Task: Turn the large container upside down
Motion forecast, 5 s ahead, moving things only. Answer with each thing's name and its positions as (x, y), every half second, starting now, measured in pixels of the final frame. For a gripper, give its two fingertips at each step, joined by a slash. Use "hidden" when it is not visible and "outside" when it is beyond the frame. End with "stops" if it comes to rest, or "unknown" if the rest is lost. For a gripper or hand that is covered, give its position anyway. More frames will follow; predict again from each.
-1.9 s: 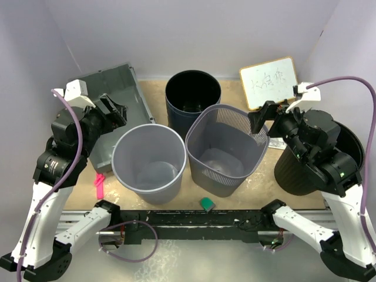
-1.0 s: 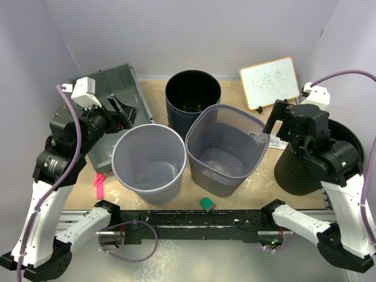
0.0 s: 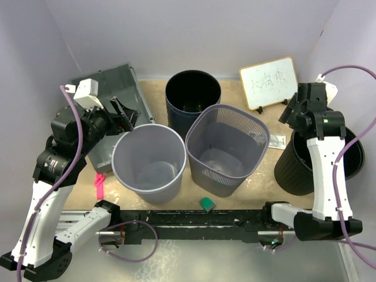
black ribbed bin: (318, 157) (309, 149) (301, 147) (297, 157) (295, 159) (288, 149) (285, 143) (288, 144) (291, 142) (296, 141) (301, 140)
flat clear plastic packet: (271, 140) hidden hidden hidden hidden hidden hidden hidden hidden hidden (258, 123)
robot's left gripper: (119, 114)/(139, 112) (121, 114)/(141, 112) (121, 114)/(141, 112) (125, 116)/(144, 115) (127, 116)/(146, 114) (134, 92)/(151, 90) (154, 87)/(169, 87) (167, 96)/(184, 97) (207, 103)/(228, 110) (213, 114)/(236, 125) (182, 106)/(207, 114)
robot's right gripper: (289, 120)/(308, 129) (295, 130)/(295, 130) (296, 109)/(296, 109) (308, 135)/(308, 136) (300, 162)/(301, 165) (281, 152)/(284, 159) (275, 155)/(286, 173) (286, 153)/(300, 170) (291, 151)/(300, 161) (283, 145)/(302, 161) (280, 139)/(300, 153)

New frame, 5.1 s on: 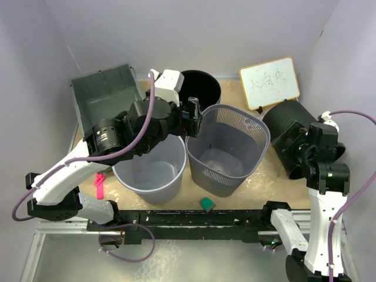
gray slotted square basket: (227, 150) (220, 147) (212, 149) (189, 149) (178, 149) (182, 149) stops
light gray round bin: (149, 163) (143, 164) (136, 166) (118, 167) (107, 164) stops
robot's left gripper: (176, 109)/(201, 116) (151, 103)/(178, 104) (155, 99)/(182, 101) (165, 98)/(192, 101) (194, 97)/(219, 102) (238, 115)/(263, 128) (238, 127)/(261, 142) (221, 118)/(247, 129) (213, 99)/(241, 108) (228, 106)/(254, 117) (234, 114)/(259, 127)
robot's right gripper: (276, 141)/(295, 154) (253, 151)/(265, 165) (245, 151)/(252, 166) (221, 154)/(231, 167) (222, 146)/(238, 158) (284, 148)/(306, 164) (282, 145)/(306, 159) (282, 152)/(306, 166) (280, 129)/(302, 142) (306, 133)/(326, 150) (297, 140)/(311, 154)

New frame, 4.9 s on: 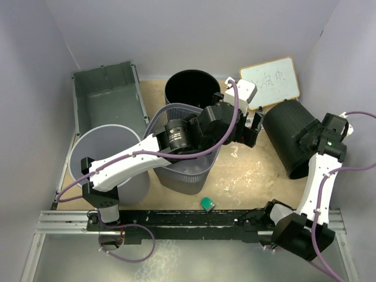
black ribbed bin: (301, 139) (295, 135) (292, 134) (265, 124) (258, 112) (258, 113) (259, 113) (257, 113) (256, 113) (256, 115) (257, 118)
light gray round bin: (109, 164) (109, 164) (109, 164) (108, 163) (107, 162) (103, 160) (102, 160) (102, 160) (101, 159) stops
dark blue round bin: (193, 107) (193, 107) (193, 107) (193, 107) (193, 107) (191, 107) (190, 107) (189, 107) (187, 107) stops
robot's left gripper: (234, 114)/(259, 127) (234, 117)/(258, 129) (231, 112)/(256, 124) (221, 95)/(247, 104) (224, 90)/(247, 98) (220, 83)/(240, 90) (224, 85)/(243, 93) (228, 72)/(247, 81) (234, 79)/(250, 90) (230, 92)/(244, 100) (234, 92)/(248, 99)
robot's right gripper: (298, 140)/(313, 156) (288, 142)/(291, 145) (282, 135)/(282, 135) (266, 130)/(266, 130) (264, 131)/(263, 131) (260, 139)/(260, 139) (259, 141)/(259, 140) (258, 141)/(258, 141) (256, 142)/(256, 142) (253, 145)/(254, 145) (253, 142)/(254, 144)

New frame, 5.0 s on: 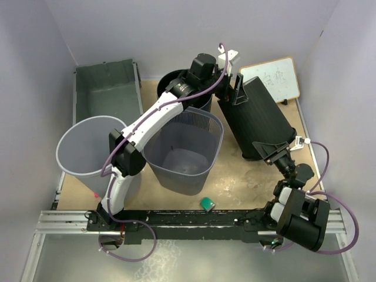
black ribbed bin: (257, 119) (261, 119) (274, 123) (280, 126) (283, 129) (288, 125) (294, 122) (297, 123) (298, 122) stops
robot's left gripper: (236, 92)/(249, 100) (244, 94)/(257, 102) (265, 112)/(276, 123) (267, 114)/(279, 125) (239, 107)/(256, 115) (201, 119)/(219, 124) (199, 125)/(217, 130) (199, 124)/(217, 130) (194, 123)/(212, 130) (193, 123)/(211, 130) (209, 138)/(232, 151)
robot's right gripper: (253, 142)/(254, 144) (253, 146)/(257, 152) (252, 153)/(256, 164) (253, 165)/(260, 182) (251, 165)/(261, 181) (255, 148)/(265, 161) (274, 130)/(285, 145) (273, 150)/(286, 165) (285, 144)/(296, 162) (282, 134)/(293, 151) (254, 156)/(268, 167)

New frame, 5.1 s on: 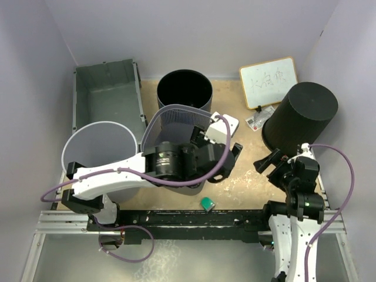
gray slotted square basket: (183, 150) (183, 150) (209, 153) (219, 153) (214, 151) (224, 159) (230, 164) (230, 161) (230, 158) (242, 159) (257, 163)
robot's left gripper: (207, 144)/(229, 156) (218, 154)/(219, 155) (245, 149)/(246, 150) (230, 137)/(231, 137) (204, 137)/(204, 137) (197, 148)/(198, 148) (183, 159)/(194, 159) (188, 161)/(191, 162) (182, 158)/(185, 158) (199, 160)/(204, 161) (211, 172)/(218, 174)
robot's right gripper: (256, 163)/(272, 175) (275, 158)/(296, 171) (297, 149)/(320, 164) (296, 149)/(319, 164) (261, 154)/(280, 163) (250, 156)/(265, 165) (262, 156)/(281, 166) (251, 156)/(267, 164) (251, 146)/(263, 156) (252, 141)/(263, 143) (250, 141)/(260, 143)

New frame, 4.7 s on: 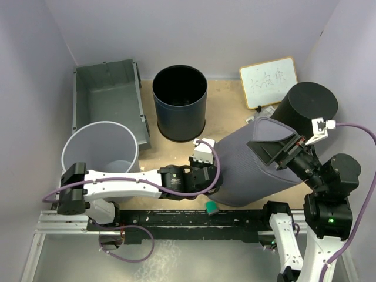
gray slotted square basket: (255, 162) (260, 163) (279, 162) (290, 163) (294, 164) stops
dark blue round bin: (180, 103) (180, 103) (180, 103) (180, 103) (180, 103) (180, 103) (180, 103) (180, 104) (187, 112) (211, 117) (203, 128)
robot's left gripper: (207, 167)/(212, 168) (215, 173)/(224, 176) (233, 171)/(243, 177) (239, 168)/(248, 173) (224, 172)/(235, 180) (163, 144)/(176, 146) (155, 144)/(170, 144) (147, 143)/(162, 142) (152, 143)/(167, 143) (158, 140)/(174, 141) (165, 144)/(181, 146)
robot's right gripper: (250, 140)/(260, 142) (250, 138)/(262, 141) (270, 128)/(291, 132) (270, 129)/(291, 134) (269, 130)/(291, 133) (260, 105)/(276, 108) (189, 98)/(209, 97) (197, 93)/(218, 92) (209, 97)/(209, 97) (243, 92)/(243, 92) (224, 116)/(224, 116)

